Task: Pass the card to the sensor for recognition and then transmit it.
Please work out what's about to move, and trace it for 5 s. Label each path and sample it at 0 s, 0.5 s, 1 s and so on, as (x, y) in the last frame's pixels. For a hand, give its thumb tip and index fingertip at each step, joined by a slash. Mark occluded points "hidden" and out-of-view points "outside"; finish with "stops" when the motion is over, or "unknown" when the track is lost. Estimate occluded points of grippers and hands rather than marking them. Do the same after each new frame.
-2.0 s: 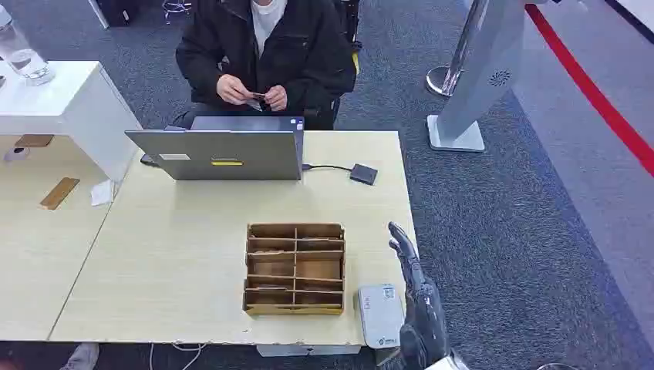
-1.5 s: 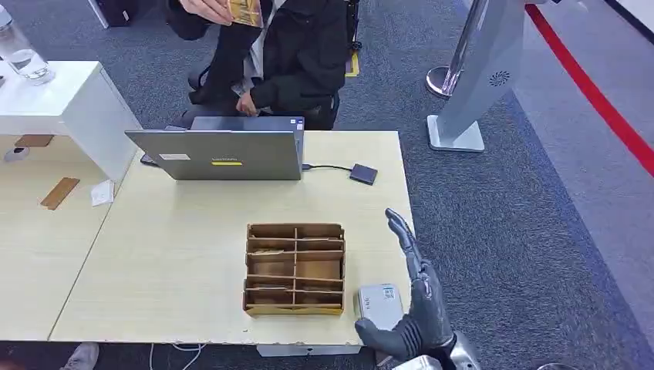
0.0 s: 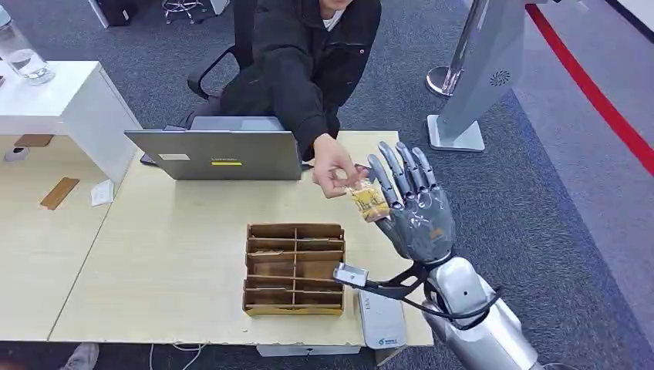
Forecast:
yellow card: (370, 201) (370, 197) (372, 187) (366, 198) (356, 246) (357, 285) (360, 299) (372, 304) (383, 303) (389, 306) (390, 306)
robot hand: (375, 216)/(371, 156) (375, 210)/(366, 169) (376, 198)/(371, 183) (374, 202)/(370, 193) (366, 246)/(363, 234) (367, 284)/(366, 268) (371, 295)/(369, 280) (380, 301)/(383, 287) (392, 301)/(393, 288) (397, 301)/(398, 290) (400, 302)/(399, 290)
human hand on the left: (359, 178)/(347, 190) (358, 177)/(348, 186) (371, 150)/(366, 180) (290, 96)/(284, 112) (202, 111)/(175, 117) (188, 124)/(164, 126) (188, 125)/(167, 127) (183, 122)/(167, 128) (175, 123)/(158, 128) stops

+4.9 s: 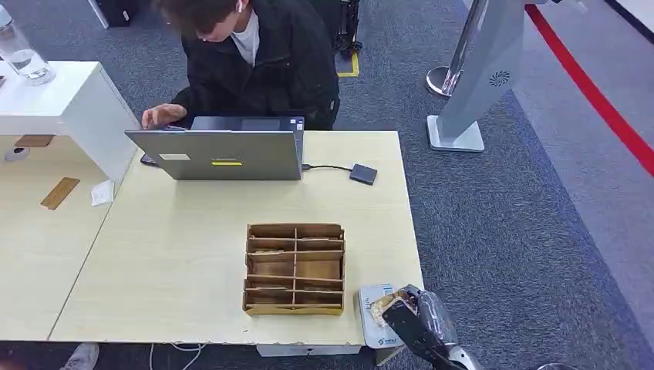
yellow card: (390, 307) (390, 304) (389, 302) (389, 302) (397, 285) (403, 260) (381, 243) (354, 216) (334, 191) (325, 166) (317, 102)
robot hand: (401, 303)/(400, 290) (399, 300)/(399, 288) (397, 298)/(398, 286) (395, 298)/(396, 286) (401, 284)/(405, 272) (411, 263)/(413, 252) (391, 248)/(388, 237) (364, 223)/(360, 212) (342, 197)/(338, 185) (325, 198)/(323, 170) (302, 225)/(313, 157)
human hand on the left: (169, 123)/(149, 127) (182, 125)/(169, 128) (191, 127)/(182, 129) outside outside outside outside outside outside outside outside
human hand on the right: outside outside (237, 110)/(242, 116) (243, 111)/(247, 116) outside (254, 98)/(257, 107) (306, 127)/(302, 141) (334, 150)/(319, 178) (330, 168)/(313, 189) (328, 158)/(313, 165) (323, 97)/(318, 105)

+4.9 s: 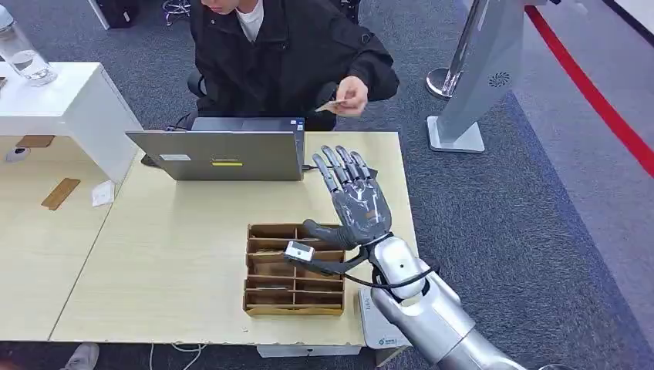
yellow card: (330, 105) (265, 88) hidden hidden hidden hidden hidden hidden hidden hidden hidden
robot hand: (305, 224)/(314, 156) (293, 229)/(311, 158) (288, 256)/(303, 178) (282, 282)/(296, 197) (291, 301)/(296, 225) (299, 320)/(295, 253) (312, 316)/(295, 260) (314, 316)/(296, 262) (312, 311)/(297, 267) stops
human hand on the right: (338, 99)/(333, 107) (264, 87)/(259, 95) (249, 98)/(243, 105) (235, 109)/(228, 116) (238, 110)/(232, 116) stops

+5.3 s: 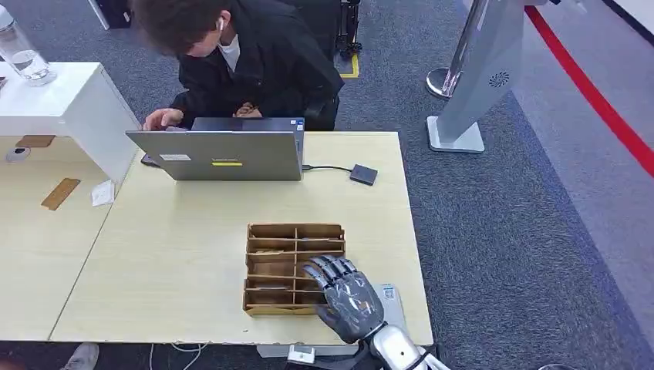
gold hotel card: hidden hidden hidden hidden hidden (311, 285) (310, 281) (324, 277) (357, 275) (382, 273) (396, 268)
robot hand: (316, 308)/(304, 268) (318, 305)/(309, 269) (319, 304)/(310, 275) (316, 302)/(309, 276) (309, 295)/(305, 278) (304, 288)/(301, 278) (303, 285)/(300, 272) (317, 281)/(315, 268) (349, 276)/(348, 265) (372, 273)/(374, 263) (381, 271)/(383, 263)
human hand on the left: (167, 125)/(148, 129) (179, 121)/(151, 128) (181, 127)/(152, 129) (182, 129)/(150, 129) (185, 125)/(154, 126) (189, 119)/(162, 123) outside outside outside (207, 110)/(198, 113) (238, 86)/(230, 91)
human hand on the right: (239, 110)/(236, 116) (244, 106)/(239, 114) (237, 102)/(234, 110) (231, 98)/(231, 106) (237, 94)/(236, 106) (256, 97)/(253, 110) (269, 103)/(271, 113) (273, 103)/(276, 113) (275, 103)/(278, 113) (278, 105)/(281, 114) (281, 106)/(284, 114)

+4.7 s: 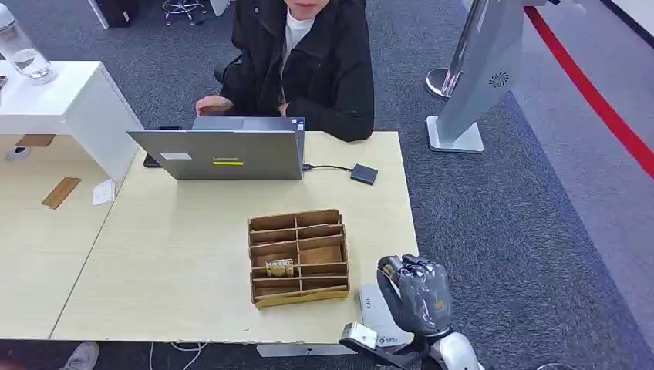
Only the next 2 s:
gold hotel card: (391, 272) (399, 266) (385, 235) (365, 197) (353, 175)
robot hand: (379, 272)/(382, 263) (383, 271)/(384, 264) (372, 241)/(373, 231) (358, 203)/(360, 191) (349, 181)/(352, 167)
human hand on the left: (207, 110)/(198, 113) (258, 69)/(251, 77) (295, 98)/(289, 110) (329, 143)/(323, 161) (349, 171)/(343, 191)

